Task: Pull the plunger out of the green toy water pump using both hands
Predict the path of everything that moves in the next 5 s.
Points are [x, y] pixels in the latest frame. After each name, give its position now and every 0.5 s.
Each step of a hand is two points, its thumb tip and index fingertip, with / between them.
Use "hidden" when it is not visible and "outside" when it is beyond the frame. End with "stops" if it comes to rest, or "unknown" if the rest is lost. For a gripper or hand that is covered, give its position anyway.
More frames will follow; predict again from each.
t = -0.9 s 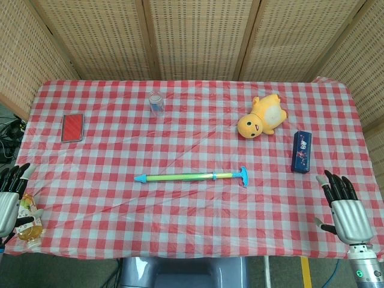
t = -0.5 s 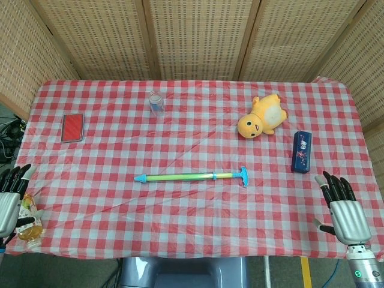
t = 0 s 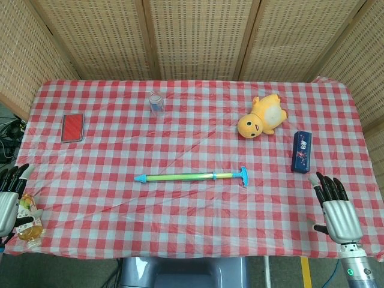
green toy water pump: [191, 177] [191, 177] [191, 177] [191, 177] [191, 176] [194, 178] [196, 182] [197, 176] [199, 158] [200, 151] [202, 150]
left robot hand: [42, 211]/[33, 166] [42, 209]/[32, 164] [44, 207]/[34, 163] [46, 206]/[38, 162] [46, 204]/[36, 162] [47, 205]/[38, 162] [49, 204]/[40, 161] [54, 197]/[47, 155] [66, 181]/[62, 143] [94, 166]/[94, 140] [125, 159]/[128, 136]
right robot hand: [308, 221]/[310, 178] [290, 205]/[288, 173] [266, 193]/[263, 173] [242, 187]/[240, 172] [233, 182]/[231, 169] [233, 183]/[231, 171] [235, 184]/[233, 173] [238, 173]/[235, 162] [239, 158]/[238, 147] [240, 153]/[239, 142] [242, 152]/[241, 141]

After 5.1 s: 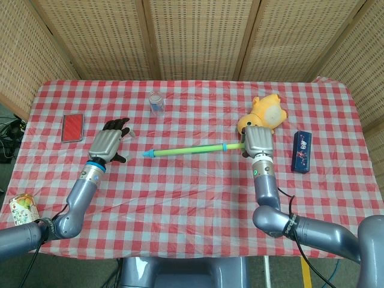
green toy water pump: [202, 149] [200, 150] [200, 151] [202, 151] [203, 151] [205, 150] [205, 149] [205, 149] [209, 154] [215, 161] [215, 161]
left robot hand: [131, 157]/[134, 136] [146, 157]/[149, 139] [150, 160]/[152, 145] [152, 161]/[156, 148] [153, 162]/[156, 150] [148, 162]/[149, 150] [132, 162]/[132, 150] [117, 164]/[118, 152] [116, 167]/[117, 147] [105, 176]/[105, 139] [90, 182]/[87, 140]
right robot hand: [243, 152]/[242, 141] [242, 153]/[241, 142] [242, 154]/[241, 143] [244, 154]/[242, 143] [247, 154]/[245, 143] [253, 152]/[252, 141] [269, 149]/[270, 138] [284, 149]/[285, 138] [286, 154]/[289, 134] [286, 165]/[292, 127] [282, 171]/[287, 128]

